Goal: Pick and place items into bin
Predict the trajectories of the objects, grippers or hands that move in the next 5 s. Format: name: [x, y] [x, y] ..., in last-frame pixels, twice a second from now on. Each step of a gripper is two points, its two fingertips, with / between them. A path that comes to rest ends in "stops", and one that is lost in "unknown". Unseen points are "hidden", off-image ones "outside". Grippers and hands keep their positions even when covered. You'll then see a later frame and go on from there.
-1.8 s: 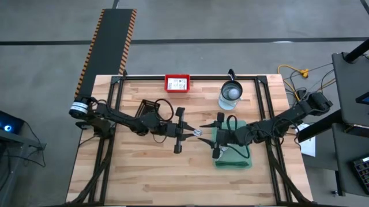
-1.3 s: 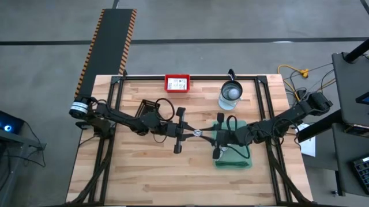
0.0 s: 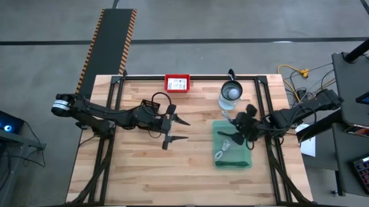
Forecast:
coiled white cable: [227, 117] [231, 124] [228, 128] [227, 129] [228, 130] hidden hidden hidden [228, 130] stops
robot's left gripper: [190, 125]/[188, 136] [189, 121]/[189, 132] [189, 118]/[189, 129] [188, 115]/[188, 126] [187, 114]/[188, 125] [185, 115]/[187, 125] [172, 113]/[174, 123] [159, 113]/[160, 120] [156, 117]/[156, 117] [152, 113]/[152, 113] [146, 115]/[146, 115]
robot's right gripper: [229, 122]/[229, 122] [238, 131]/[238, 131] [238, 132]/[238, 132] [237, 129]/[237, 128] [235, 130]/[236, 126] [211, 138]/[212, 135] [212, 134]/[212, 134] [224, 121]/[224, 121] [226, 121]/[226, 121] [226, 121]/[226, 121] [231, 124]/[231, 124]

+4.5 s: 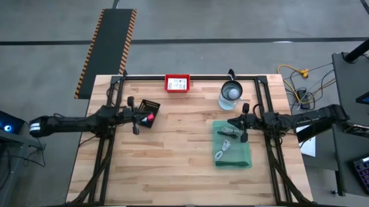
robot's left gripper: [152, 113]/[152, 113] [146, 115]/[146, 115] [146, 118]/[146, 118] stops
robot's right gripper: [226, 121]/[226, 121] [231, 124]/[231, 124] stops

